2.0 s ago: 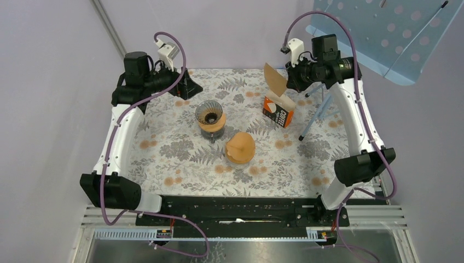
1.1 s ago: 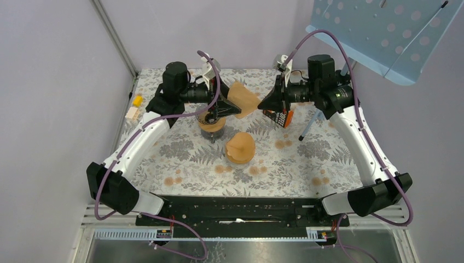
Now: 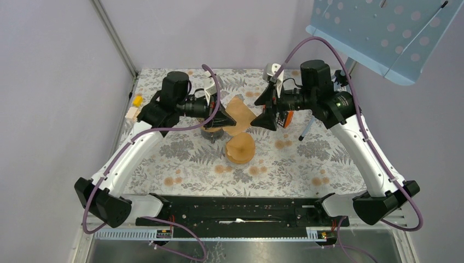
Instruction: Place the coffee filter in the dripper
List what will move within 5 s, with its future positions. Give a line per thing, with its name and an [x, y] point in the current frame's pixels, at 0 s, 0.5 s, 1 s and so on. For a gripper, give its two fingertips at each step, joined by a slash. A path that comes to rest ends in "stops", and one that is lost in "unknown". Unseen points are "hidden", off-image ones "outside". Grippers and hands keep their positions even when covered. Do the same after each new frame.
brown paper coffee filter: [239, 117] [240, 121] [243, 123] [246, 128] stops
robot's left gripper: [237, 122]/[237, 123] [239, 126]/[239, 127] [241, 129]/[241, 129] [233, 120]/[235, 137] [226, 118]/[229, 136] [228, 120]/[232, 135] [230, 121]/[232, 136] [231, 118]/[234, 134] [233, 119]/[234, 134] [231, 116]/[233, 132] [227, 118]/[230, 134]
robot's right gripper: [251, 123]/[254, 104] [249, 126]/[253, 108] [243, 122]/[243, 121] [247, 127]/[247, 127] stops

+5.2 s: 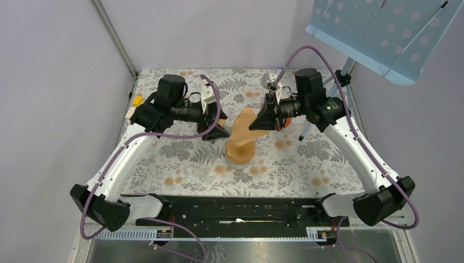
brown paper coffee filter: [246, 128] [246, 128] [246, 128] [246, 126] [246, 125] [245, 124] [243, 122] [238, 100] [234, 90] stops
robot's left gripper: [228, 117]/[230, 134] [229, 118]/[231, 134] [230, 119]/[231, 134] [232, 119]/[234, 134] [239, 113]/[240, 122] [242, 125]/[242, 129] [242, 124]/[242, 124] [237, 99]/[237, 99] [237, 93]/[237, 93] stops
robot's right gripper: [249, 127]/[249, 127] [249, 127]/[249, 127] [249, 127]/[249, 127] [249, 126]/[249, 126] [248, 127]/[248, 127] [248, 126]/[248, 126] [247, 125]/[249, 116] [251, 92]/[264, 78] [232, 105]/[244, 91] [234, 101]/[246, 88] [234, 101]/[245, 88]

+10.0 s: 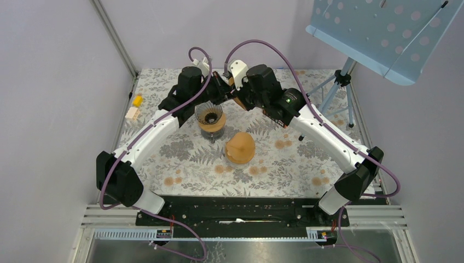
robot's right gripper: [239, 97]/[241, 95] [245, 94]/[247, 91] [243, 95]/[249, 90] [245, 92]/[250, 88] [247, 88]/[252, 84] [250, 86]/[254, 83] [251, 86]/[253, 84] [248, 88]/[254, 83] [251, 86]/[251, 86] [253, 85]/[254, 84] [254, 84]/[258, 81]

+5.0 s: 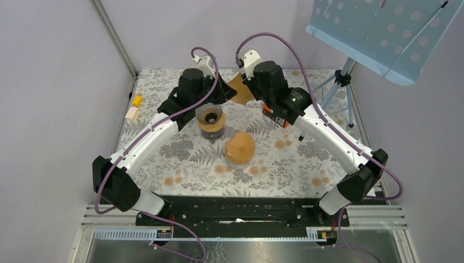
brown paper coffee filter: [241, 90] [224, 95] [204, 109] [206, 114] [208, 114] [207, 116] [205, 120] [207, 119] [208, 111] stops
robot's left gripper: [236, 92]/[236, 92] [225, 97]/[225, 97] [200, 106]/[200, 106] [202, 109]/[202, 111] [202, 103]/[204, 114] [187, 101]/[195, 113] [188, 106]/[196, 115] [192, 108]/[197, 113] [195, 112]/[196, 112] stops
robot's right gripper: [254, 84]/[259, 81] [238, 106]/[250, 90] [243, 114]/[253, 98] [249, 115]/[260, 101] [250, 112]/[262, 99] [243, 111]/[255, 103] [225, 113]/[236, 104] [225, 113]/[236, 105] [225, 113]/[236, 105] [224, 107]/[235, 99] [222, 107]/[234, 100]

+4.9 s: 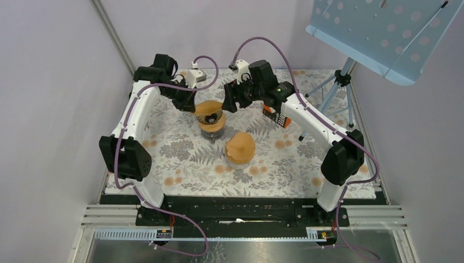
robot's left gripper: [195, 110]/[195, 110] [195, 112]/[195, 112] [194, 112]/[196, 113] [194, 110]/[200, 115] [196, 106]/[204, 112] [197, 110]/[206, 114] stops
robot's right gripper: [222, 107]/[234, 100] [220, 109]/[231, 102] [219, 110]/[229, 104] [217, 113]/[227, 108] stops

